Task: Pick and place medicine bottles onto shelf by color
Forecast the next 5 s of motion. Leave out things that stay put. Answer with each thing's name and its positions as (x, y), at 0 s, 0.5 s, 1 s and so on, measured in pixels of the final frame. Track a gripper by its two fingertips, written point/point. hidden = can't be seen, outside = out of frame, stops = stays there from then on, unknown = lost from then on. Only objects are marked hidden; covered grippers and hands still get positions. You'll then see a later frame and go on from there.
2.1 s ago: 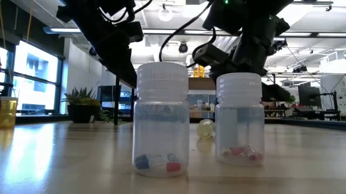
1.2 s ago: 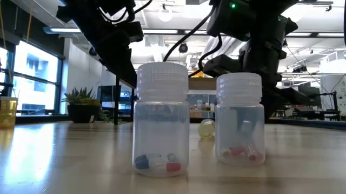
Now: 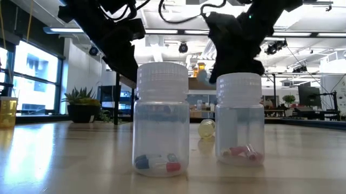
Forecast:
light blue pill bottle: (209, 80) (204, 59) (193, 48) (183, 38) (183, 37) (183, 37) (182, 39) (178, 46) (170, 51) (162, 47) hidden
robot's left gripper: (142, 84)/(144, 83) (157, 71)/(160, 68) (174, 48)/(177, 41) (179, 36)/(182, 27) (181, 32)/(183, 23) (181, 30)/(183, 26) (181, 30)/(183, 26) (178, 40)/(180, 36) (169, 45)/(171, 43) (162, 42)/(164, 40) (169, 50)/(171, 49)
robot's right gripper: (210, 85)/(214, 88) (204, 65)/(207, 68) (189, 51)/(190, 52) (183, 42)/(184, 44) (183, 42)/(184, 44) (183, 42)/(184, 44) (182, 42)/(184, 45) (186, 36)/(189, 42) (201, 28)/(205, 33) (203, 31)/(207, 36) (203, 31)/(207, 36)

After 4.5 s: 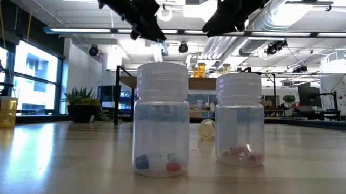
robot's left gripper: (162, 42)/(164, 40) (169, 50)/(171, 49) (169, 64)/(172, 63) (169, 66)/(171, 65) (167, 66)/(170, 66) (166, 67)/(170, 66) (163, 51)/(167, 48) (146, 27)/(148, 23) (131, 51)/(132, 45) (138, 52)/(135, 43) (147, 50)/(136, 33)
robot's right gripper: (203, 31)/(207, 36) (203, 31)/(207, 36) (204, 33)/(208, 37) (204, 33)/(208, 38) (204, 33)/(208, 38) (204, 33)/(208, 38) (204, 33)/(209, 38) (208, 39)/(213, 45) (210, 41)/(215, 47) (210, 42)/(216, 47) (212, 44)/(217, 49)

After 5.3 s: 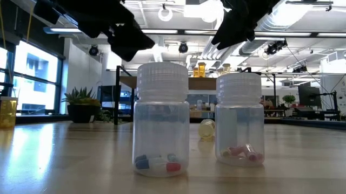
clear bottle with blue and red capsules: (161, 120) (161, 120) (161, 120) (161, 120) (163, 120) (166, 119) (169, 117) (166, 108) (158, 55) (141, 7) (139, 20)
robot's left gripper: (153, 45)/(135, 22) (171, 51)/(142, 25) (173, 77)/(122, 56) (187, 77)/(144, 57) (191, 82)/(156, 68) (189, 82)/(162, 72) (184, 83)/(166, 76) (184, 81)/(167, 74) (174, 40)/(161, 31) outside (140, 7)/(137, 3)
robot's right gripper: (212, 44)/(217, 49) (215, 47)/(221, 52) (215, 47)/(221, 53) (214, 47)/(222, 53) (215, 53)/(222, 59) (215, 53)/(222, 59) (215, 53)/(222, 59) (215, 53)/(222, 59) (215, 52)/(222, 59) (211, 47)/(218, 55) (206, 41)/(213, 50)

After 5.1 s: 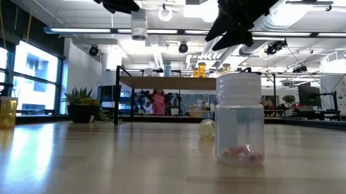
clear bottle with blue and red capsules: (139, 24) (141, 47) (144, 66) (146, 70) stops
robot's left gripper: (141, 14)/(139, 11) (142, 40)/(144, 39) (144, 61)/(146, 60) (145, 66)/(148, 65) (144, 68)/(148, 66) (145, 61)/(149, 58) (133, 34)/(137, 29) (130, 36)/(131, 28) (130, 39)/(127, 28) stops
robot's right gripper: (206, 41)/(212, 50) (206, 38)/(212, 47) (206, 38)/(212, 48) (206, 39)/(212, 48) (206, 39)/(212, 48) (206, 39)/(212, 48) (197, 15)/(202, 28) (199, 8)/(206, 23) (193, 21)/(203, 39) (188, 21)/(200, 36) (197, 73)/(216, 80)

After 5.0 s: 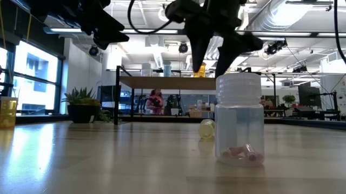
pale yellow pill bottle: (207, 129) (207, 129) (208, 129) (211, 127) (204, 118) (195, 66) (201, 43) (207, 13) hidden hidden hidden
robot's left gripper: (129, 39)/(125, 30) (125, 45)/(121, 36) (124, 47)/(119, 39) (123, 49)/(118, 41) (123, 49)/(118, 41) (123, 49)/(118, 40) (122, 49)/(118, 40) (136, 24)/(133, 13) (146, 2)/outside outside outside
robot's right gripper: (197, 73)/(216, 80) (195, 106)/(217, 109) (199, 132)/(222, 132) (203, 136)/(218, 136) (189, 123)/(199, 123) (181, 69)/(188, 68) (192, 46)/(198, 44) (194, 14)/(200, 14) outside outside outside

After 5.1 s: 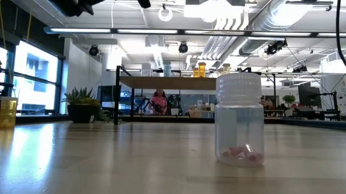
pale yellow pill bottle: hidden hidden hidden hidden hidden hidden (174, 22) (182, 21) (185, 9) (185, 9) (188, 7)
robot's left gripper: outside outside outside outside outside (175, 12)/(175, 8) (179, 36)/(178, 32) (188, 26)/(188, 22) (190, 16)/(190, 12) (190, 16)/(190, 12) (190, 19)/(190, 11)
robot's right gripper: outside outside outside outside outside outside outside/(188, 5) outside/(186, 6) outside/(183, 4) stops

